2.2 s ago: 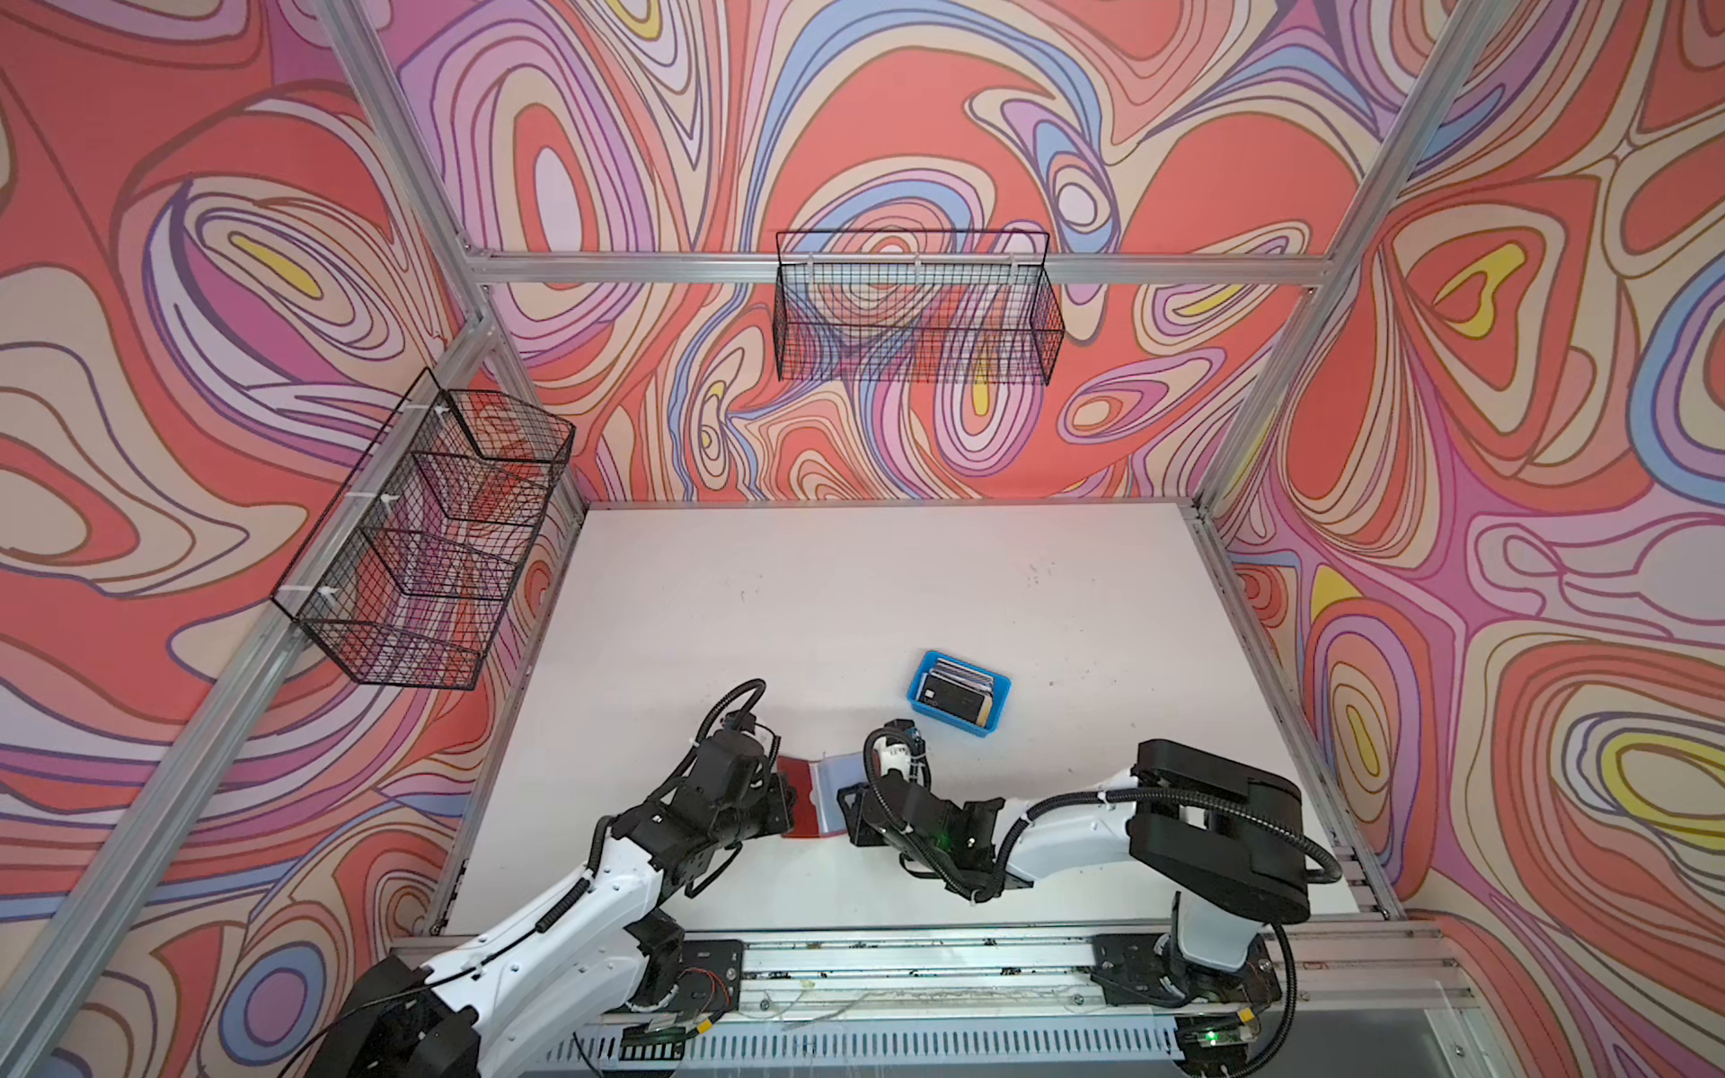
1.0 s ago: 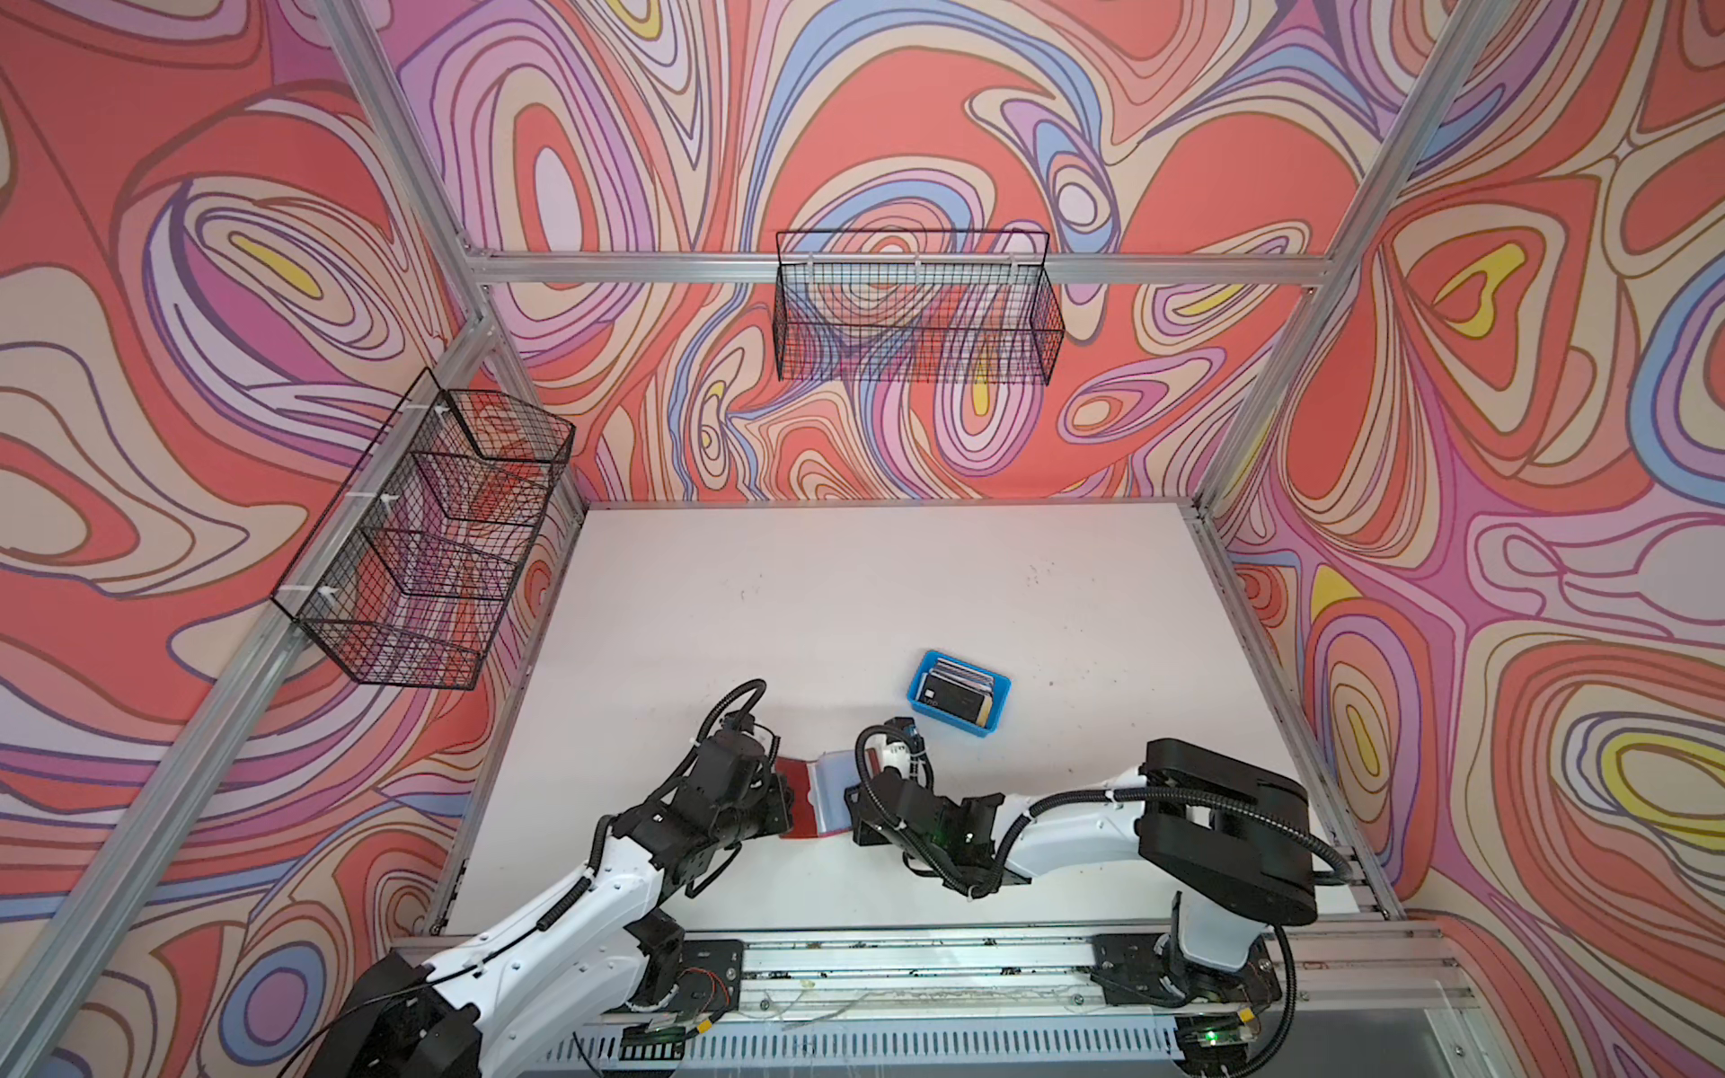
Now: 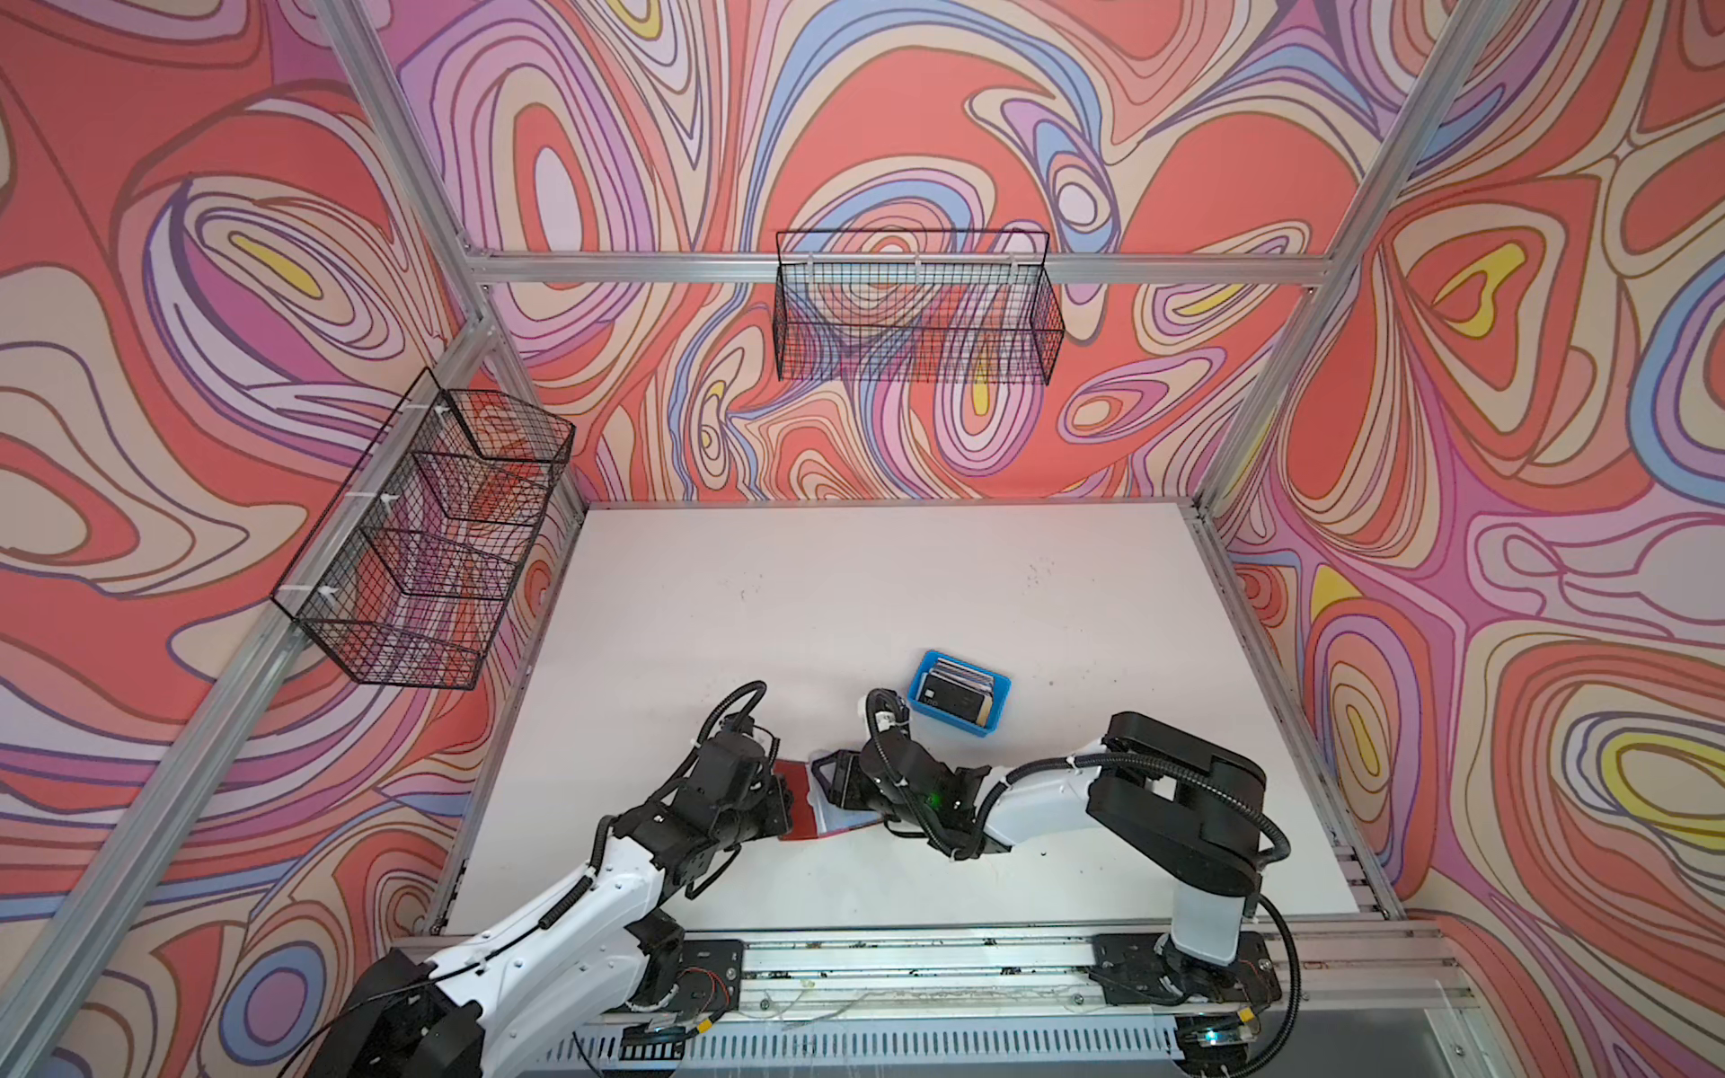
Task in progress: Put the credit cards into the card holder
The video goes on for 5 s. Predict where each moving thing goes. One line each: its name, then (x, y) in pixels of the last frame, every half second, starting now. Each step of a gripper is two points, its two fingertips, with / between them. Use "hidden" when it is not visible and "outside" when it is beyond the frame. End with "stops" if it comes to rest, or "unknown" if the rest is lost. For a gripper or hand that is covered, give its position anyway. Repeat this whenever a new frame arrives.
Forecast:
robot's left gripper: (788, 798)/(791, 797) (787, 798)/(790, 797) (769, 795)/(780, 792) (731, 788)/(759, 777) (766, 765)/(790, 755) (773, 797)/(795, 787) (778, 792)/(799, 782) (779, 790)/(799, 780) (780, 775)/(803, 764) (791, 778)/(801, 774) (787, 778)/(793, 775)
robot's right gripper: (814, 767)/(837, 769) (806, 779)/(830, 780) (794, 789)/(813, 789) (793, 792)/(811, 792) (822, 770)/(842, 771) (841, 789)/(862, 789) (828, 785)/(850, 786) (811, 789)/(830, 789) (802, 797)/(817, 796) (798, 796)/(813, 795) (812, 794)/(828, 794)

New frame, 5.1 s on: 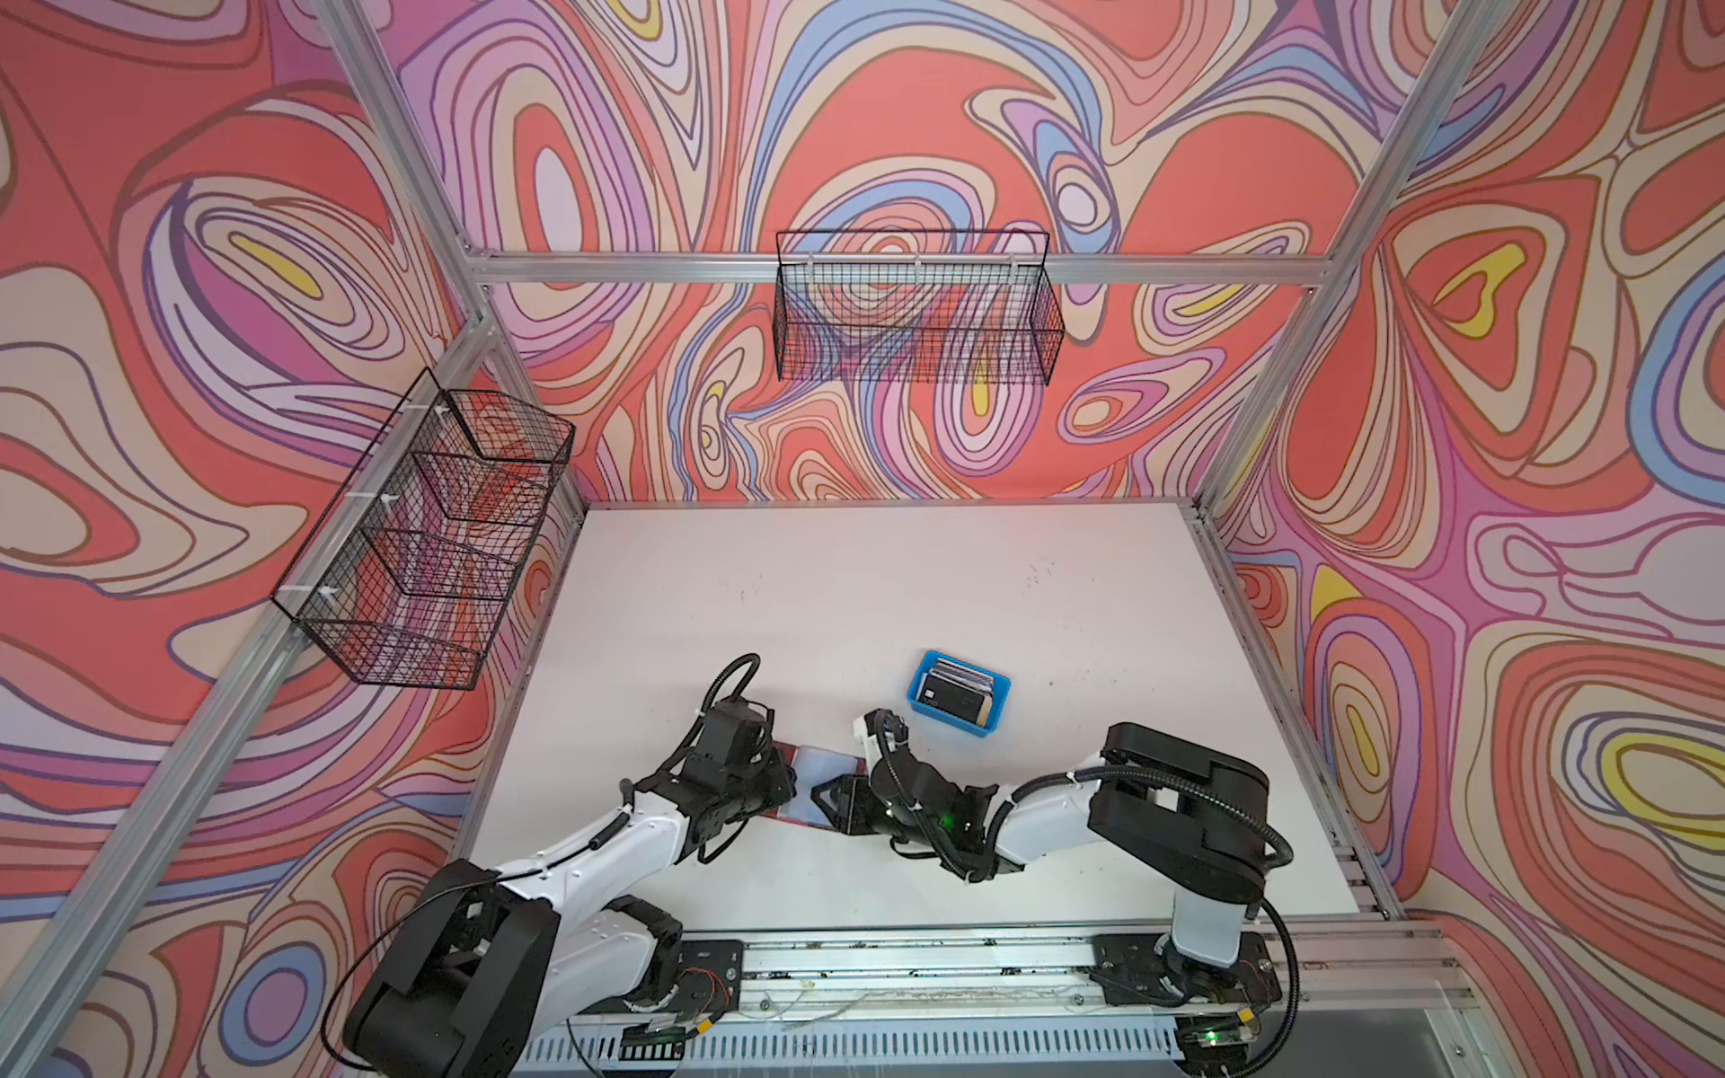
robot's left gripper: (787, 778)/(793, 775) (787, 776)/(793, 774) (786, 775)/(791, 772) (782, 775)/(787, 772) (747, 756)/(762, 748) (731, 777)/(752, 762) (774, 800)/(794, 788) (743, 785)/(780, 767) (680, 767)/(730, 745) stops
robot's right gripper: (812, 793)/(829, 794) (810, 790)/(826, 791) (797, 781)/(814, 781) (800, 785)/(817, 786) (774, 776)/(788, 777) (751, 778)/(770, 776) (827, 719)/(850, 716) (969, 622)/(1030, 623) (938, 679)/(988, 657) (940, 691)/(985, 668) (959, 694)/(1000, 683)

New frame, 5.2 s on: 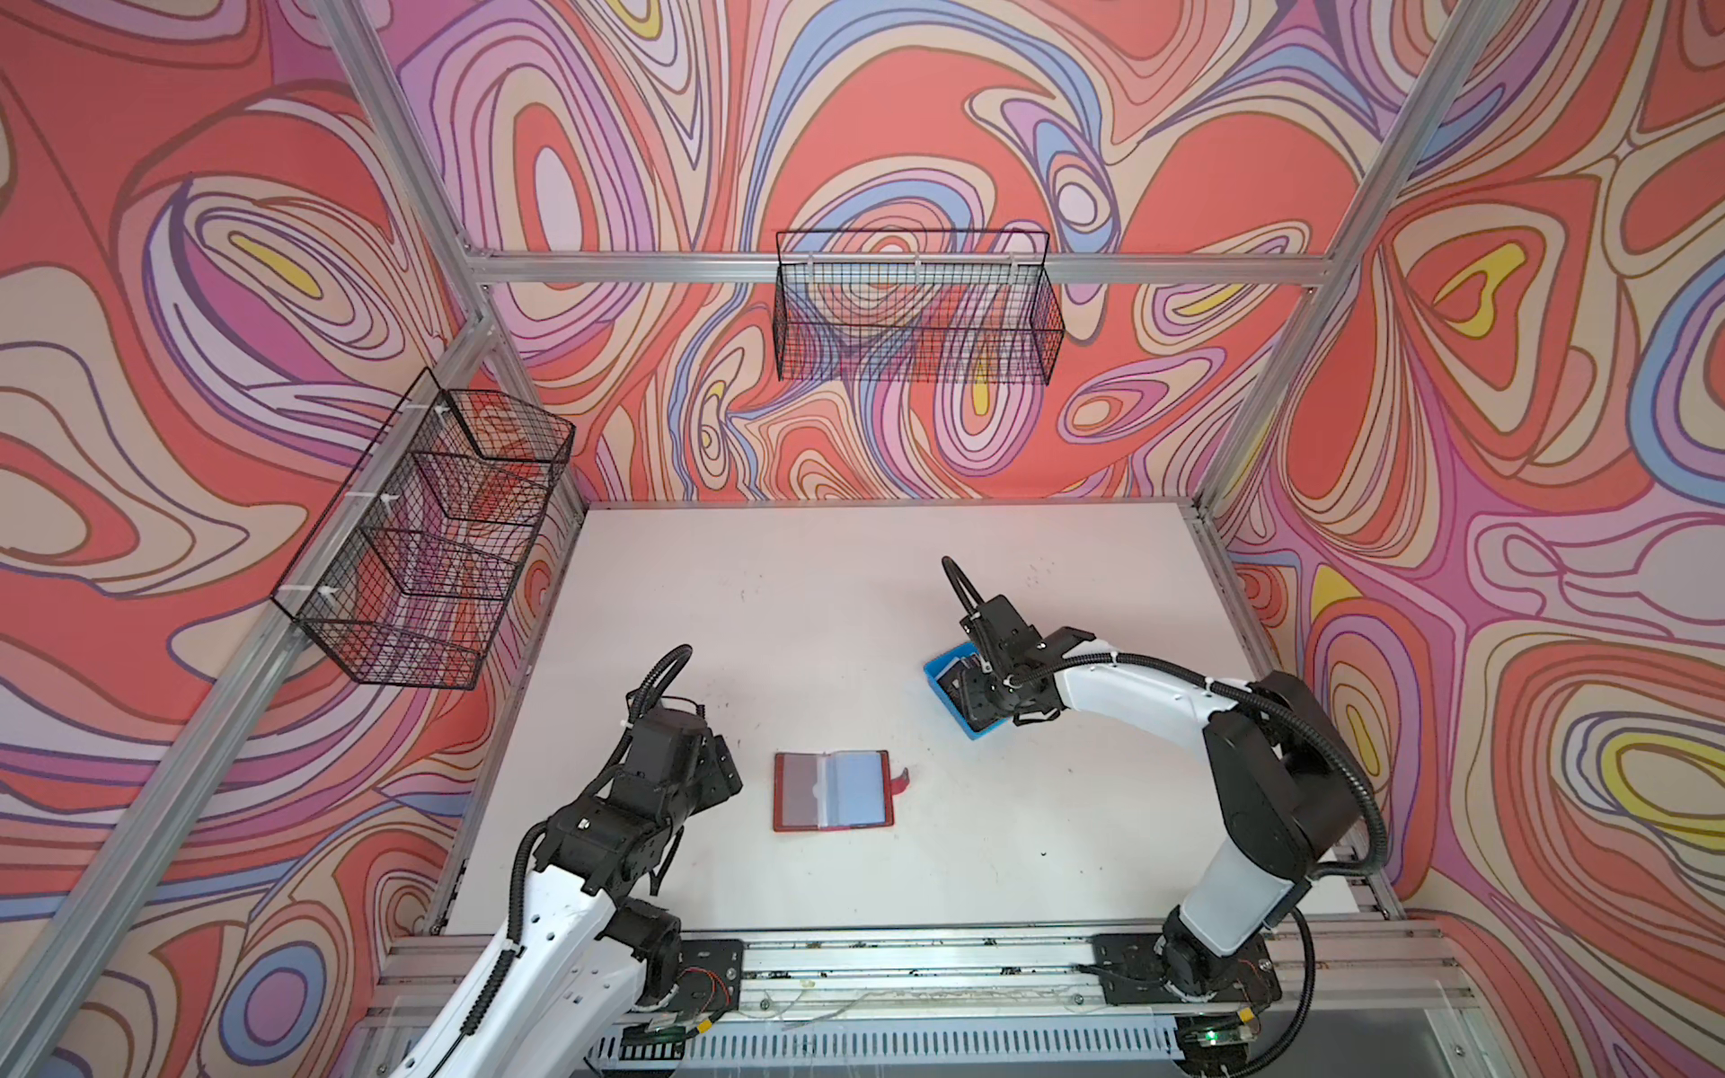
blue card tray: (970, 690) (969, 700) (975, 701) (976, 706) (972, 708) (952, 709) (940, 711) (938, 711) (950, 713) (966, 716) (973, 717)
black credit card: (970, 690) (969, 701) (972, 701) hidden hidden (946, 709) (942, 709) (939, 711) hidden hidden hidden
robot's right gripper: (966, 704)/(1005, 698) (955, 702)/(1002, 701) (957, 699)/(1004, 699) (964, 709)/(1005, 702) (959, 705)/(997, 700) (940, 703)/(974, 701) (922, 695)/(952, 696) (932, 704)/(973, 704) (948, 706)/(978, 702) (970, 711)/(1003, 705) (965, 708)/(991, 704)

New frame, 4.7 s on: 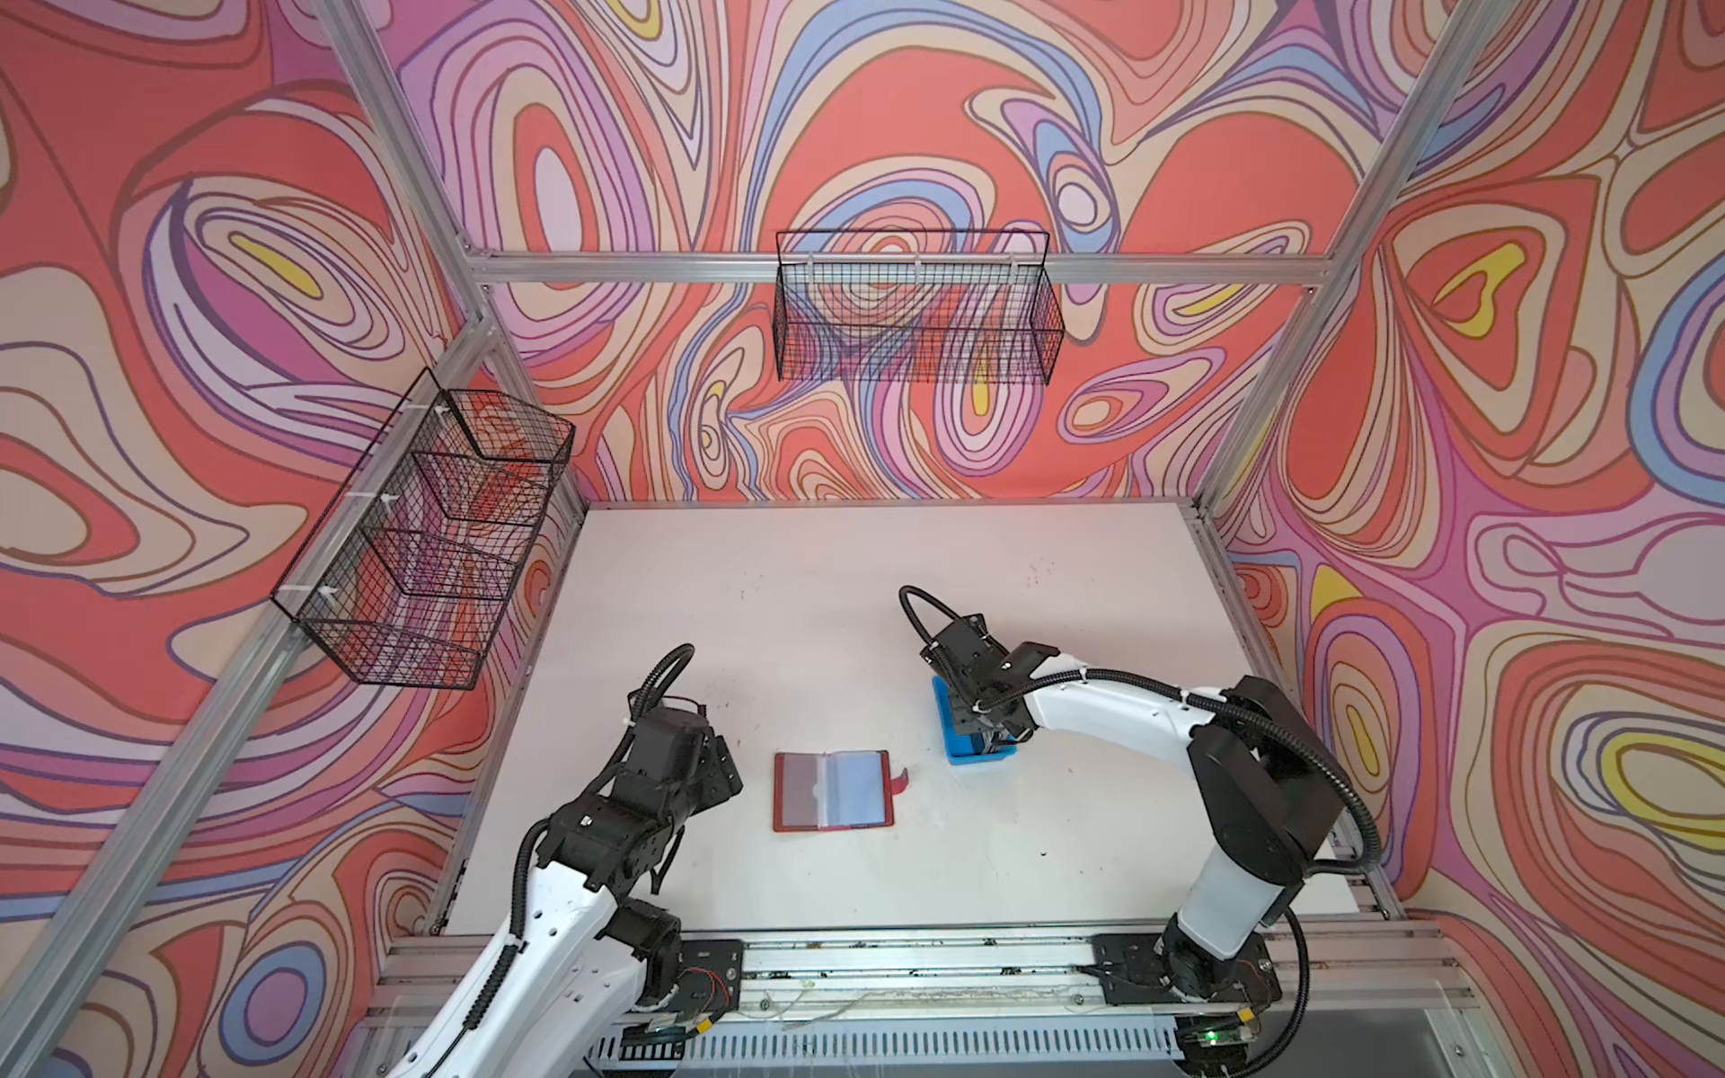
black credit card: hidden hidden (976, 711) (973, 711) (969, 707) (971, 706) (972, 706) (973, 706) (940, 704) (847, 769) (838, 777)
robot's left gripper: (677, 775)/(727, 754) (677, 775)/(727, 754) (677, 775)/(727, 754) (677, 775)/(727, 754) (677, 775)/(727, 754) (677, 775)/(727, 754) (677, 775)/(727, 754) (681, 776)/(731, 755) (729, 797)/(769, 778) (759, 806)/(794, 787) (765, 801)/(799, 783)
robot's right gripper: (971, 708)/(1000, 703) (959, 710)/(987, 706) (958, 707)/(980, 706) (947, 714)/(974, 716) (948, 697)/(974, 699) (965, 699)/(988, 701) (980, 699)/(998, 700) (995, 690)/(995, 690) (955, 702)/(955, 702) (845, 783)/(845, 783) (844, 790)/(844, 790)

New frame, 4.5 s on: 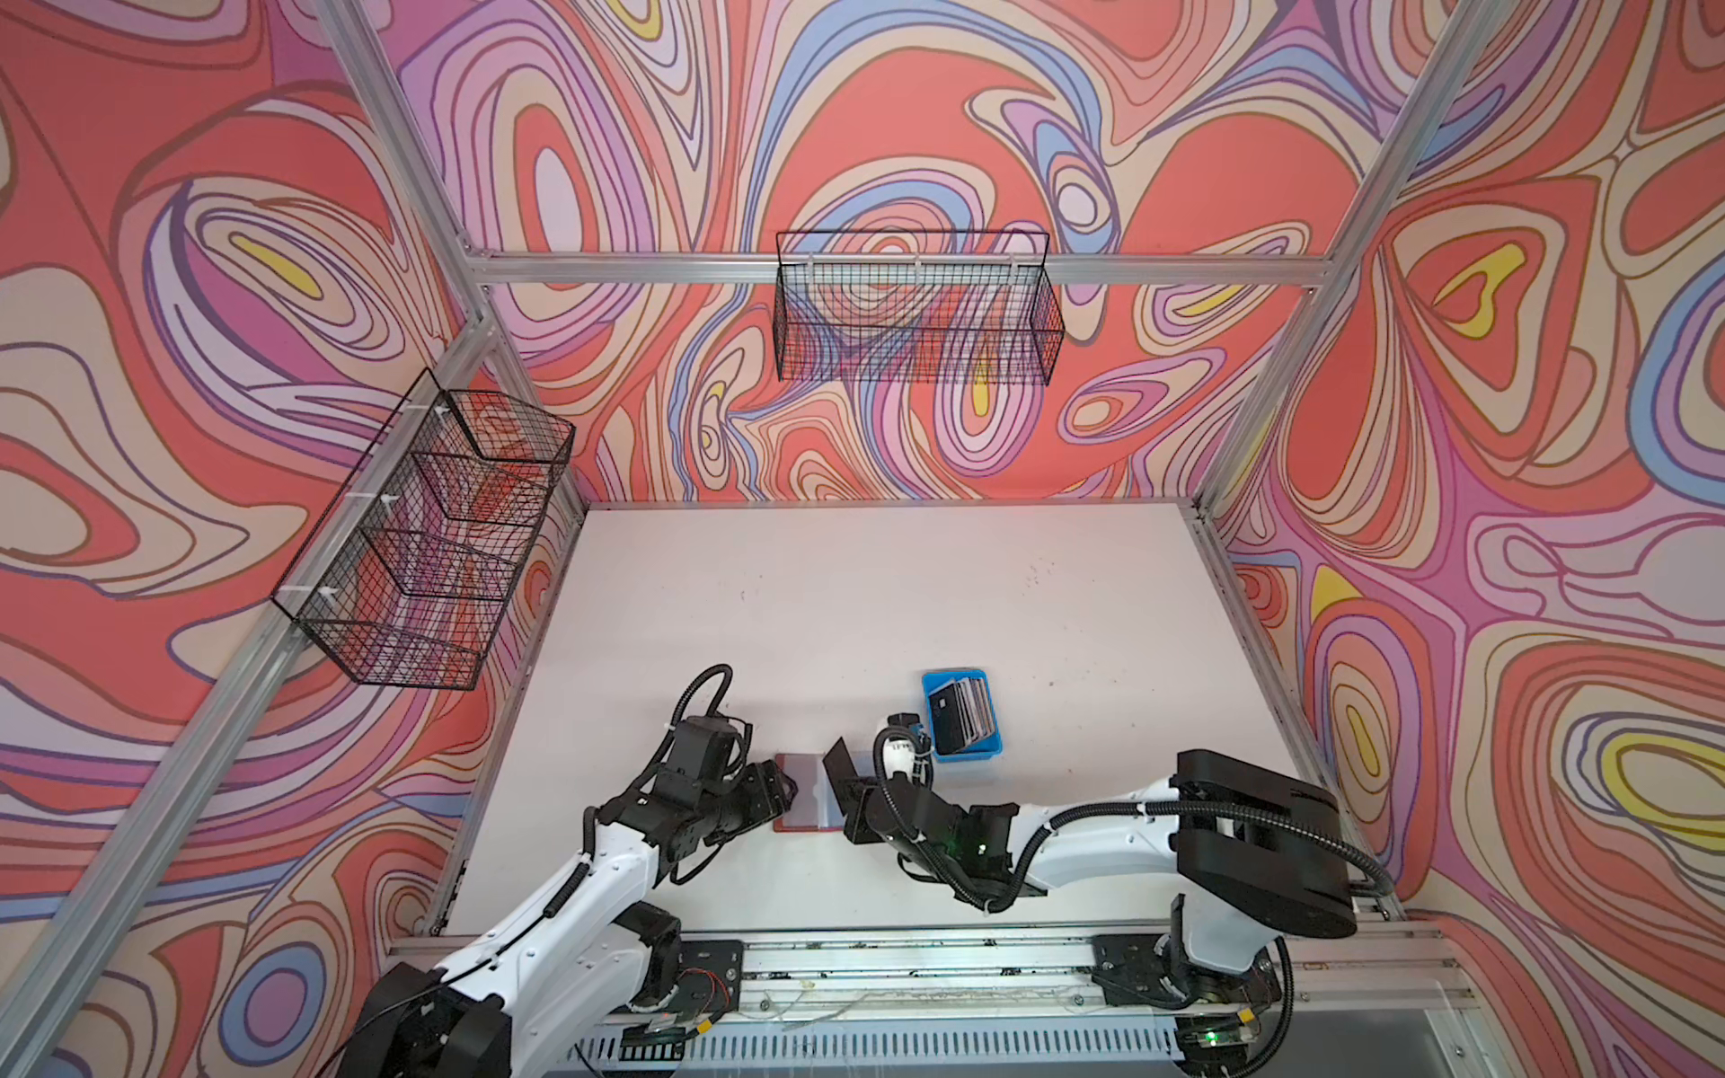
robot's right gripper: (844, 782)/(844, 782) (845, 791)/(845, 791) (841, 794)/(841, 794) (832, 796)/(832, 796) (828, 796)/(828, 796) (818, 799)/(818, 799) (815, 800)/(815, 800) (825, 795)/(825, 795) (817, 795)/(817, 795) (810, 800)/(810, 800) (825, 786)/(855, 797)

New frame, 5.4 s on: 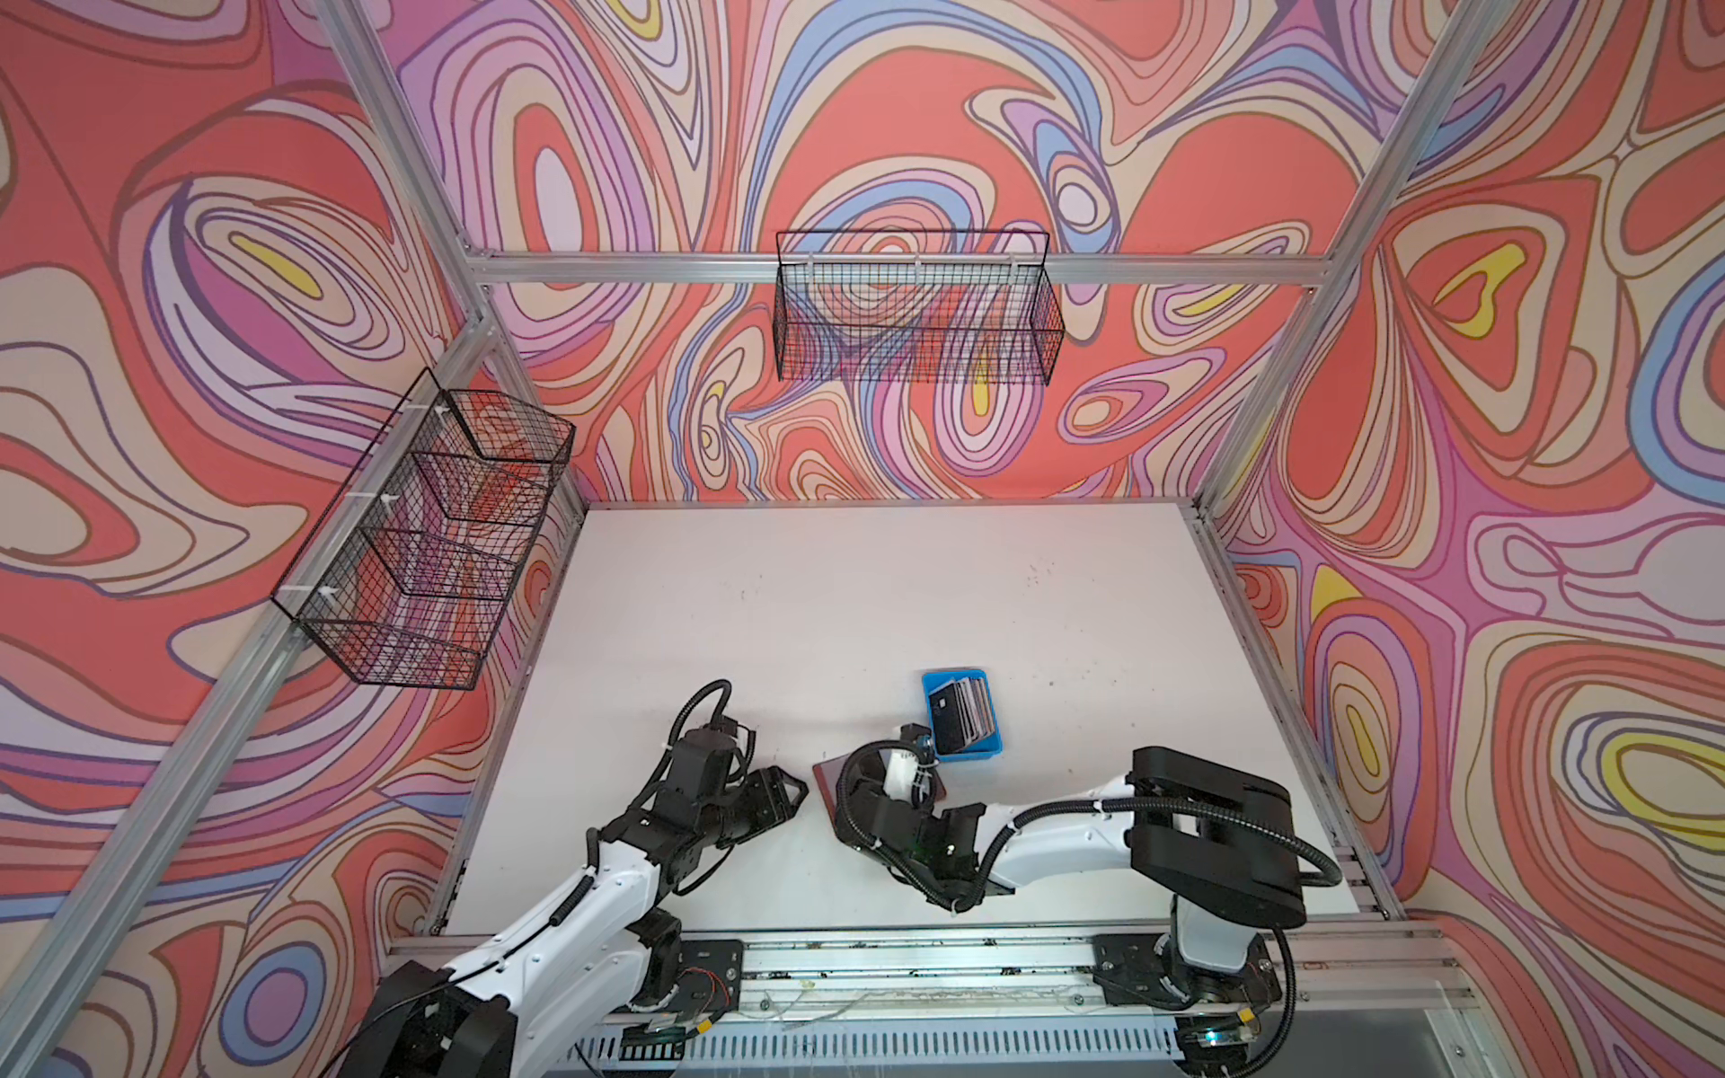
black credit card: (854, 790) (868, 790) (868, 788) (870, 786) (871, 784) (868, 787) (865, 787) (830, 789) (815, 792) stops
robot's left gripper: (780, 804)/(806, 791) (796, 817)/(815, 807) (819, 813)/(838, 804) (849, 797)/(862, 791) (858, 784)/(870, 779) (827, 791)/(844, 784) (842, 792)/(842, 792) (810, 788)/(810, 788) (738, 757)/(770, 747) (763, 801)/(794, 789) (779, 803)/(809, 789)
robot's right gripper: (841, 781)/(881, 791) (886, 751)/(932, 761) (878, 754)/(924, 756) (885, 755)/(914, 753) (879, 761)/(895, 762) (884, 763)/(899, 765) (871, 777)/(884, 778) (840, 785)/(854, 786) (862, 770)/(882, 771) (871, 781)/(892, 781) (856, 768)/(878, 765)

